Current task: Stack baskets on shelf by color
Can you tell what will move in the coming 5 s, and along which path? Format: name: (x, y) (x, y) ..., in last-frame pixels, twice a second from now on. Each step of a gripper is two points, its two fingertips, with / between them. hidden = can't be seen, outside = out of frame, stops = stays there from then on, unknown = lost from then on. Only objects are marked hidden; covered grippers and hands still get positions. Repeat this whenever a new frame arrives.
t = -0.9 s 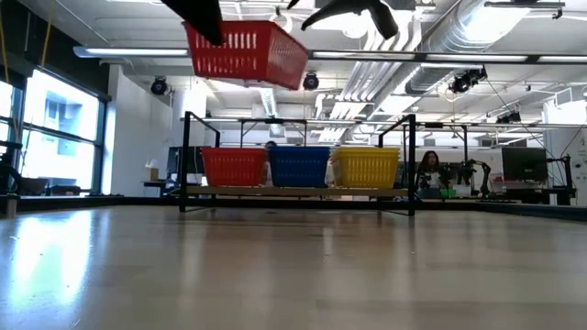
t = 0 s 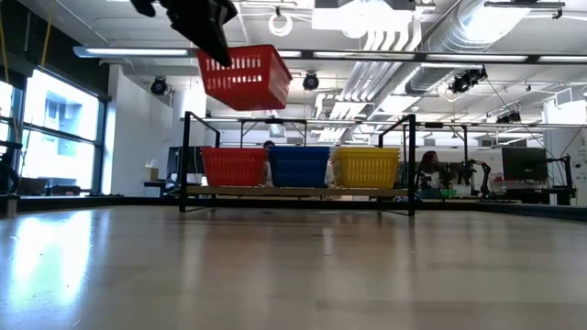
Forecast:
red plastic basket: (244, 77) (240, 104) (239, 124) (239, 142) (237, 153) (234, 160) (233, 163) stops
robot's left gripper: (229, 70)/(229, 70) (231, 90)/(231, 90) (232, 108)/(232, 108) (234, 130)/(234, 130) (230, 138)/(230, 139) (226, 140)/(225, 140) (227, 133)/(225, 135) (236, 88)/(236, 83) (213, 63)/(210, 54) (166, 52)/(160, 41) (150, 85)/(144, 76)
robot's right gripper: outside outside outside/(351, 5) outside/(351, 11) outside/(351, 11) outside/(351, 11) outside/(351, 11) (345, 2)/(352, 14) (346, 7)/(353, 18) outside/(349, 8) outside

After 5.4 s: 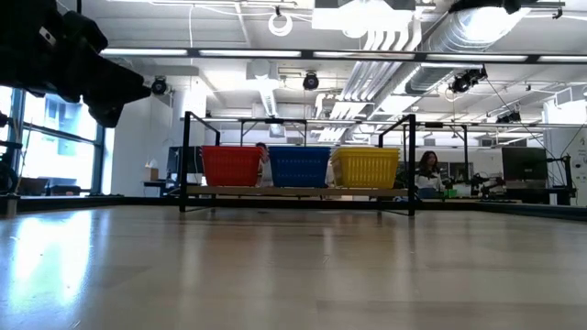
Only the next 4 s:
robot's right gripper: outside/(445, 3) (443, 49)/(444, 61) (437, 90)/(437, 102) (440, 115)/(440, 126) stops

